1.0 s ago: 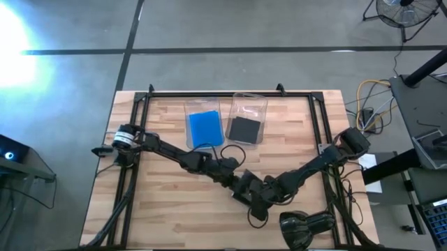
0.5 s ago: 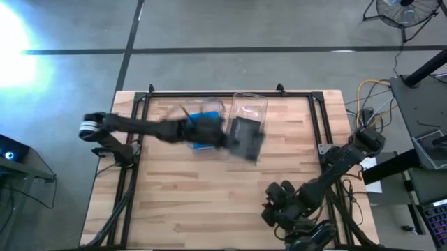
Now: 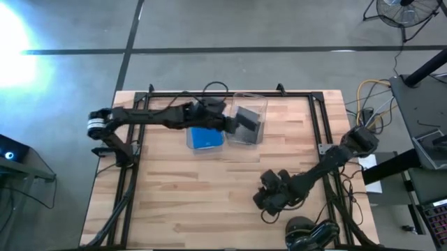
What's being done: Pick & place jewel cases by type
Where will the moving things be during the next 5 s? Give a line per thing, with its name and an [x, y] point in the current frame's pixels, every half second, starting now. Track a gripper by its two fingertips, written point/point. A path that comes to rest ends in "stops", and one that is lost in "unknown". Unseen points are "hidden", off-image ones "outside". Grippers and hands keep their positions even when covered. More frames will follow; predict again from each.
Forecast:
robot's left gripper: [236, 124]/[236, 124] [237, 120]/[237, 120] [232, 105]/[235, 106] [214, 103]/[217, 105] [217, 136]/[218, 138] [189, 150]/[187, 153] [178, 140]/[177, 143] [179, 147]/[179, 149] [176, 133]/[176, 134] stops
robot's right gripper: [258, 188]/[262, 184] [268, 174]/[273, 171] [270, 175]/[274, 172] [271, 176]/[275, 172] [277, 149]/[279, 146] [300, 143]/[299, 139] [297, 141]/[296, 138] [292, 155]/[293, 154] [291, 162]/[291, 161] [289, 154]/[291, 153] [289, 154]/[291, 153]

